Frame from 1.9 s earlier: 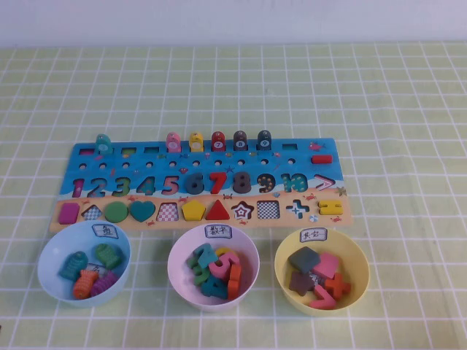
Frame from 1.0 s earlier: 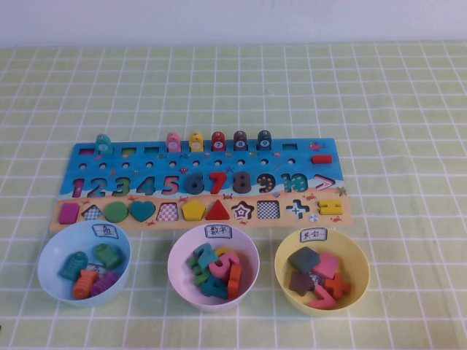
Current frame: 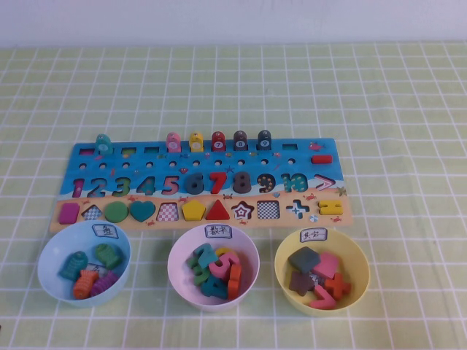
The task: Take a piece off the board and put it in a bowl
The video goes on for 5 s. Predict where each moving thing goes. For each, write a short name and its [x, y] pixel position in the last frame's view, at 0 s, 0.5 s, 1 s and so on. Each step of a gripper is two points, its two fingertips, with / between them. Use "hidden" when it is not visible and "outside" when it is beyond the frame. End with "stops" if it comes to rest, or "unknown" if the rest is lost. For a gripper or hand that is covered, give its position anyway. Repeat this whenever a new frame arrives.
dark blue number 9 fish piece: [264, 140] [264, 140] [264, 140] [264, 140] [264, 140] [264, 140] [264, 140] [264, 140] [275, 132] [232, 96] [156, 184]
robot's right gripper: outside outside [381, 95]/[381, 95] [296, 107]/[296, 107] [259, 109]/[279, 103] [258, 119]/[277, 113] [257, 129]/[276, 123] [258, 137]/[276, 131] [263, 138]/[275, 134] [250, 78]/[263, 72] [107, 183]/[119, 171]

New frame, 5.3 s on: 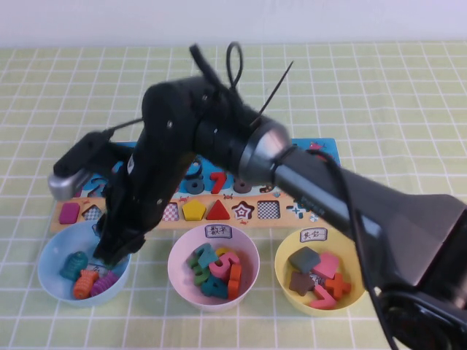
dark blue number 9 fish piece: [107, 257] [91, 267] [84, 277] [85, 280] [87, 282] stops
robot's right gripper: [113, 253]/[122, 239] [92, 260]/[100, 247] [67, 271]/[78, 248] [84, 197]/[84, 196] [75, 136]/[75, 136] [164, 126]/[165, 126] [296, 213]/[296, 212] [374, 265]/[374, 265] [457, 242]/[457, 242] outside outside

